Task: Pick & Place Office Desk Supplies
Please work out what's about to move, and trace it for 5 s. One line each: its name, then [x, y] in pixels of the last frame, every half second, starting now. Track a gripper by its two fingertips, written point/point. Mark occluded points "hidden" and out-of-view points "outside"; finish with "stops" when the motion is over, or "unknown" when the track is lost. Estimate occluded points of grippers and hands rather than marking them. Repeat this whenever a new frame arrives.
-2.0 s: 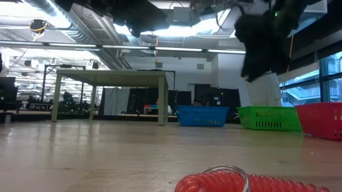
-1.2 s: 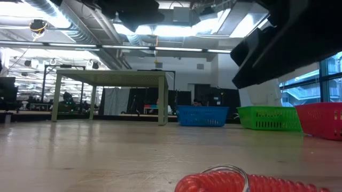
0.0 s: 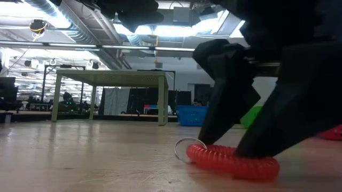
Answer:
red coiled keychain: [231, 162] [226, 155] [207, 131] [184, 41] hidden [193, 51] [204, 83] hidden hidden hidden hidden
robot's left gripper: [163, 18]/[158, 8] [163, 19]/[158, 8] [163, 19]/[158, 9] [163, 19]/[158, 8] [164, 18]/[159, 7] [164, 18]/[159, 7] [164, 18]/[159, 7] [167, 14]/[164, 6] [166, 27]/[168, 24] [177, 40]/[179, 38] [171, 54]/[172, 52]
robot's right gripper: [231, 175]/[203, 151] [208, 168]/[197, 159] [195, 156]/[195, 155] [176, 30]/[176, 30] outside [187, 31]/[187, 31] [202, 80]/[202, 80] [202, 92]/[205, 91] [198, 80]/[205, 79] [206, 47]/[211, 48] [220, 60]/[222, 59]

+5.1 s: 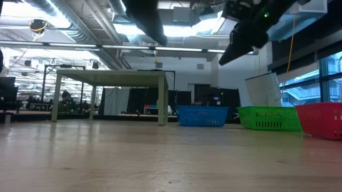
blue plastic basket: [203, 116] [203, 116] [203, 116] [205, 116] [200, 115] [193, 104] [191, 103] [193, 115] [191, 115] [188, 115] [181, 83]
robot's left gripper: [166, 47]/[166, 44] [128, 27]/[126, 20] [121, 14]/[119, 6] [121, 14]/[119, 6] [116, 20]/[114, 14] [116, 20]/[114, 14] [118, 20]/[116, 14] [129, 40]/[123, 38] [157, 84]/[144, 87] [157, 117]/[148, 122] [156, 95]/[156, 95]
robot's right gripper: [220, 64]/[220, 63] [210, 91]/[209, 89] [208, 116]/[207, 113] [209, 115]/[208, 115] [220, 113]/[219, 113] [228, 106]/[225, 105] [224, 97]/[215, 95] [223, 77]/[211, 76] [210, 46]/[209, 51] [210, 48]/[210, 51] [213, 40]/[213, 44]

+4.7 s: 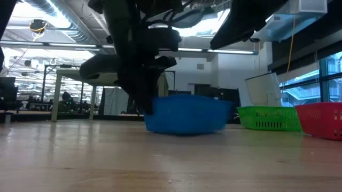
blue plastic basket: [187, 114] [177, 63] [141, 36] [105, 49] [92, 52] [89, 51] [86, 59] [86, 60] stops
robot's left gripper: [154, 113]/[152, 114] [158, 65]/[157, 65] [131, 31]/[131, 31] [85, 46]/[85, 46] [79, 50]/[79, 50] [80, 45]/[80, 45] [72, 56]/[71, 56] [70, 58]/[69, 58] [76, 56]/[73, 58] [84, 42]/[82, 43] [87, 38]/[85, 37]
robot's right gripper: [212, 45]/[212, 49] [215, 38]/[215, 42] [216, 31]/[216, 34] [216, 30]/[216, 34] [215, 30]/[216, 34] [215, 30]/[216, 34] [215, 30]/[216, 34] [215, 30]/[216, 34] [215, 30]/[216, 34] [214, 32]/[216, 35] [234, 77]/[241, 78]

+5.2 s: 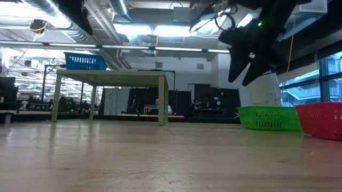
green plastic basket: [271, 118] [271, 118] [270, 118] [248, 115] [211, 110] [182, 99] [137, 98] [132, 115] stops
robot's left gripper: [92, 35]/[90, 33] [101, 25]/[98, 22] [102, 19]/[97, 16] [101, 18]/[96, 14] [108, 6]/[103, 1] outside outside outside [114, 3]/outside [111, 59]/[98, 57] [122, 92]/[107, 94]
robot's right gripper: [230, 82]/[243, 85] [230, 102]/[245, 103] [236, 115]/[246, 114] [241, 115]/[242, 115] [205, 105]/[206, 105] [178, 86]/[179, 86] [138, 89]/[138, 89] [134, 87]/[142, 93] [181, 31]/[174, 46] [216, 66]/[206, 74] [242, 95]/[229, 95]

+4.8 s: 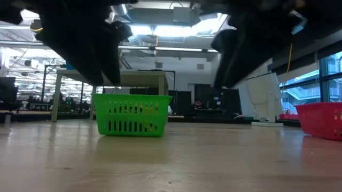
green plastic basket: [132, 115] [132, 115] [136, 111] [135, 74] [129, 16] [126, 38] [120, 59] stops
robot's left gripper: [117, 84]/[102, 86] [124, 110]/[114, 114] [116, 114]/[116, 115] [112, 61]/[112, 61] [110, 8]/[110, 8] [113, 33]/[113, 33] [109, 56]/[109, 56] [108, 60]/[108, 60] stops
robot's right gripper: [226, 86]/[216, 88] [247, 85]/[236, 87] [230, 74]/[228, 76] [230, 74]/[229, 77] [230, 74]/[228, 77] [234, 77]/[230, 81] [226, 63]/[219, 71] stops

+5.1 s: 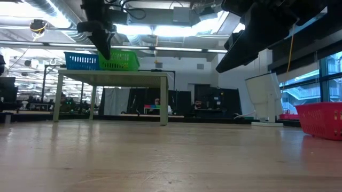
red plastic basket: [329, 121] [329, 121] [329, 121] [329, 121] [329, 121] [329, 121] [329, 121] [329, 121] [313, 119] [271, 112] [246, 108]
robot's left gripper: [109, 59]/[109, 59] [109, 59]/[109, 59] [110, 58]/[108, 59] [114, 50]/[112, 52] [119, 40]/[118, 40] [125, 28]/[124, 27] [125, 22]/[124, 20] [124, 26]/[122, 24] [119, 40]/[115, 39] [119, 40]/[116, 39] [130, 33]/[129, 32]
robot's right gripper: [226, 63]/[218, 71] [226, 63]/[218, 71] [226, 63]/[218, 71] [225, 63]/[218, 71] [212, 43]/[207, 56] [201, 53]/[201, 62] [247, 96]/[254, 102] [297, 92]/[314, 94] [298, 118]/[316, 116] [303, 121]/[304, 120] [207, 92]/[208, 92]

